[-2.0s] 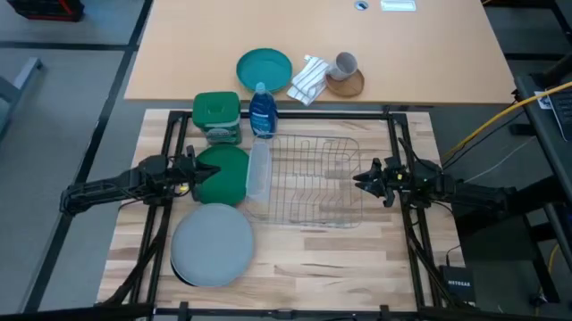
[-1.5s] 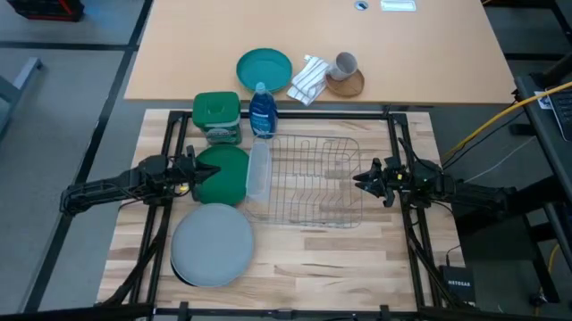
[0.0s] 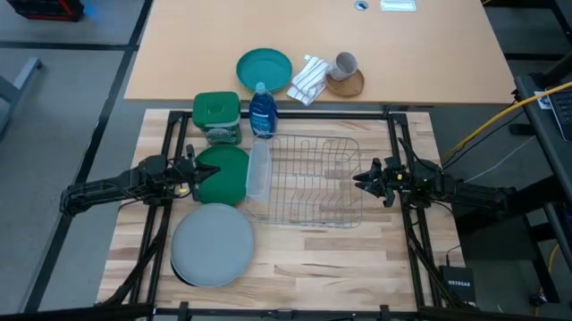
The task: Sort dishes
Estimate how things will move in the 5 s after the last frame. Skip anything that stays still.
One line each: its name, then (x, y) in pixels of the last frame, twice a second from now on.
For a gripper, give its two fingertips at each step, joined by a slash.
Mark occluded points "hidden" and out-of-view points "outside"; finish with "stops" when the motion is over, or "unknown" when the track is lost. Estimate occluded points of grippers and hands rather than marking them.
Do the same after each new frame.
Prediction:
robot's left gripper: (221, 169)/(221, 169) (221, 166)/(221, 167) (217, 161)/(217, 161) (214, 158)/(214, 158) (219, 176)/(219, 176) (233, 186)/(232, 189) (230, 182)/(230, 192) (210, 191)/(211, 200) (203, 197)/(205, 205) (202, 200)/(205, 208) (201, 205)/(203, 212)
robot's right gripper: (355, 184)/(353, 178) (355, 184)/(353, 178) (355, 182)/(354, 175) (354, 175)/(354, 168) (355, 167)/(356, 160) stops

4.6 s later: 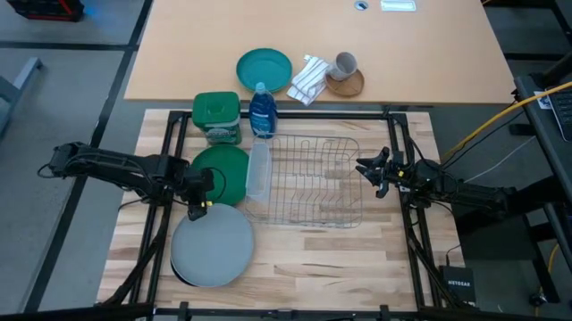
grey plate: (213, 245) (213, 245) (213, 245) (213, 240) (212, 234) (206, 233) (203, 232) (208, 231) (222, 230) (250, 220) (276, 193)
robot's left gripper: (202, 201)/(204, 209) (202, 206)/(202, 211) (202, 208)/(202, 208) (206, 199)/(206, 199) (206, 192)/(206, 192) (201, 191)/(201, 191) (196, 193)/(196, 193) (200, 191)/(200, 191) (211, 190)/(211, 190) (233, 184)/(233, 184) (247, 149)/(247, 149)
robot's right gripper: (356, 167)/(357, 160) (355, 168)/(356, 161) (355, 168)/(356, 161) (357, 167)/(357, 161) (358, 166)/(358, 160) (358, 166)/(358, 160) (358, 166)/(358, 160) (358, 166)/(358, 160) (361, 162)/(360, 157) (355, 162)/(354, 156) (362, 157)/(360, 151)

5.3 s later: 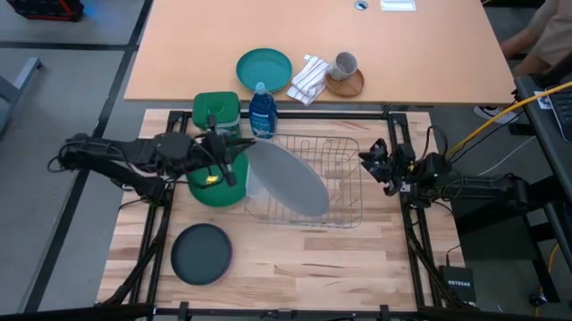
grey plate: (287, 177) (313, 184) (318, 181) (333, 175) (337, 177) (336, 179) (335, 180) (335, 177) (345, 178) (352, 180) (354, 181)
robot's left gripper: (256, 141)/(256, 141) (294, 146)/(294, 146) (307, 145)/(307, 145) (321, 140)/(321, 140) (330, 145)/(330, 145) (329, 152)/(329, 152) (328, 154)/(328, 155) (330, 154)/(328, 159) (332, 164)/(329, 170) (334, 157)/(332, 164) (309, 152)/(308, 160)
robot's right gripper: (362, 162)/(359, 155) (361, 169)/(358, 160) (359, 159)/(361, 149) (363, 152)/(365, 142) (364, 152)/(366, 143) (363, 154)/(365, 144) (360, 156)/(361, 146) (358, 158)/(359, 148) (357, 159)/(358, 150) (362, 159)/(362, 150) (377, 164)/(377, 153)

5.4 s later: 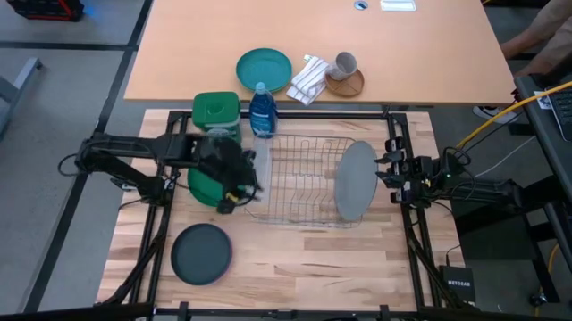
green plate: (220, 176) (220, 176) (220, 176) (220, 175) (218, 172) (216, 174) (212, 179) (207, 183) (208, 182) (236, 185) (280, 198)
robot's left gripper: (262, 192)/(259, 200) (226, 201)/(226, 208) (219, 204)/(220, 210) (218, 203)/(218, 209) (217, 200)/(217, 205) (216, 201)/(216, 202) (213, 209)/(213, 209) (209, 212)/(209, 212) (203, 213)/(203, 213) (223, 215)/(223, 215) (251, 232)/(251, 232)

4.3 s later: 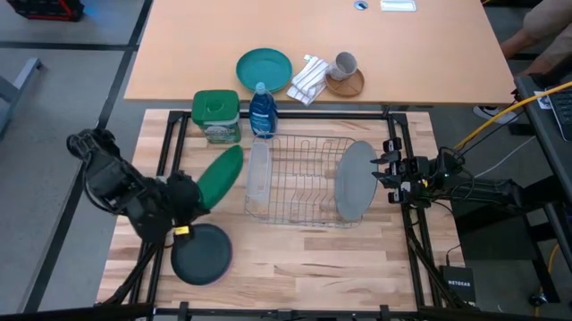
green plate: (218, 180) (262, 193) (307, 205) (327, 191) (347, 177) (344, 176) (341, 175) (338, 174) (336, 174) stops
robot's left gripper: (211, 210)/(211, 210) (237, 224)/(237, 224) (281, 252)/(281, 252) (333, 239)/(333, 239) (345, 214)/(345, 214) (348, 199)/(348, 199) (346, 193)/(346, 193) (338, 188)/(339, 188) (337, 185)/(343, 189) (343, 186)/(349, 193) (340, 180)/(347, 190)

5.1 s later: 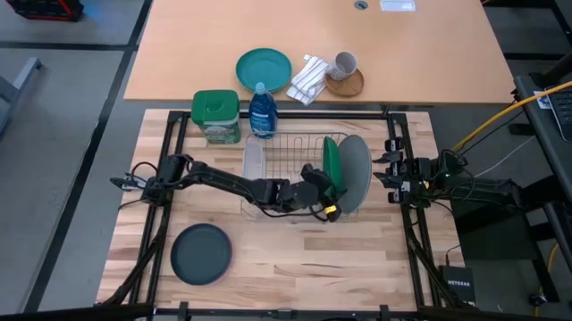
green plate: (333, 171) (336, 169) (340, 169) (341, 169) (342, 169) (343, 170) (345, 171) (340, 173) (322, 175) (310, 178) (310, 182)
robot's left gripper: (340, 178)/(347, 189) (345, 178)/(350, 189) (348, 184)/(350, 196) (348, 184)/(350, 196) (348, 184)/(350, 196) (348, 186)/(350, 199) (346, 188)/(347, 201) (340, 193)/(341, 207) (335, 195)/(336, 209) (329, 189)/(330, 202) (317, 189)/(318, 202)
robot's right gripper: (375, 172)/(374, 161) (375, 171)/(373, 160) (373, 165)/(372, 155) (358, 150)/(358, 142) (332, 154)/(334, 145) (338, 158)/(340, 149) (344, 160)/(345, 151) (339, 157)/(341, 148) stops

